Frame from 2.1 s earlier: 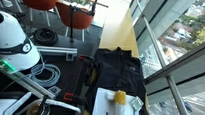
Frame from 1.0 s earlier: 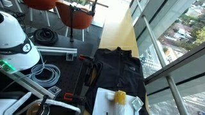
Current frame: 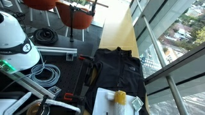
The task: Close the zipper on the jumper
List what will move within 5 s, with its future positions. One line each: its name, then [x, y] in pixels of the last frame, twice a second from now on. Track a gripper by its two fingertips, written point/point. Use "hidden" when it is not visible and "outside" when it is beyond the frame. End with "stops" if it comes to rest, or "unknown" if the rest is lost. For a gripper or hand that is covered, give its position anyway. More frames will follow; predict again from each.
gripper: outside outside outside outside outside outside outside outside [108, 23]/[115, 12] [115, 52]/[120, 39] [121, 74]/[124, 60]

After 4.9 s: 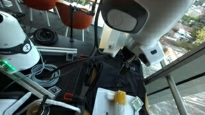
gripper: [120, 72]/[123, 58] [126, 80]/[127, 67] [123, 83]/[124, 71] [120, 84]/[122, 73] [117, 86]/[119, 75] [118, 86]/[119, 76] [119, 84]/[120, 77] [118, 81]/[119, 81] [119, 82]/[119, 82] [121, 79]/[121, 79] [120, 80]/[120, 76]

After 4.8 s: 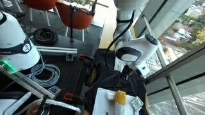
zipper pull: [118, 84] [118, 84] [118, 84] [118, 84] [118, 84] [119, 84] [120, 81] [121, 77] [122, 72] [123, 68] [123, 66]
gripper: [122, 78]/[122, 77] [118, 83]/[118, 76] [120, 86]/[120, 76] [119, 86]/[119, 79] [120, 86]/[120, 85] [120, 83]/[120, 83] [120, 80]/[120, 80] [122, 77]/[122, 77] [124, 72]/[124, 71] [124, 67]/[124, 66] [124, 65]/[124, 64]

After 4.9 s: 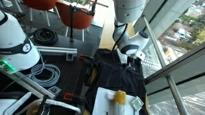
zipper pull: [123, 67] [123, 63] [124, 60] [124, 56] [124, 55] [123, 55] [122, 54] [120, 52] [118, 50] [117, 49] [116, 47]
gripper: [124, 66]/[124, 66] [126, 59]/[126, 59] [126, 57]/[125, 56] [125, 56]/[125, 55] [124, 55]/[124, 55] [123, 56]/[123, 55] [122, 56]/[121, 55] [120, 54]/[120, 53] [118, 52]/[118, 51] [117, 50]/[117, 50] [115, 48]/[115, 48]

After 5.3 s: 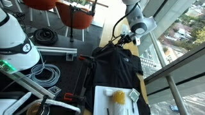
gripper: [115, 47]/[115, 46] [115, 44]/[115, 44] [115, 43]/[115, 42] [116, 42]/[116, 41] [116, 40]/[116, 39] [116, 40]/[116, 39] [116, 41]/[117, 40] [116, 45]/[116, 45] [117, 49]/[116, 45] [125, 49]/[122, 41] [131, 53]/[128, 44]

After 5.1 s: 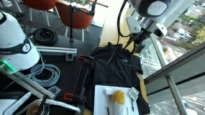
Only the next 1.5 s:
gripper: [131, 54]/[129, 44] [138, 53]/[134, 41] [137, 49]/[134, 36] [137, 49]/[133, 36]

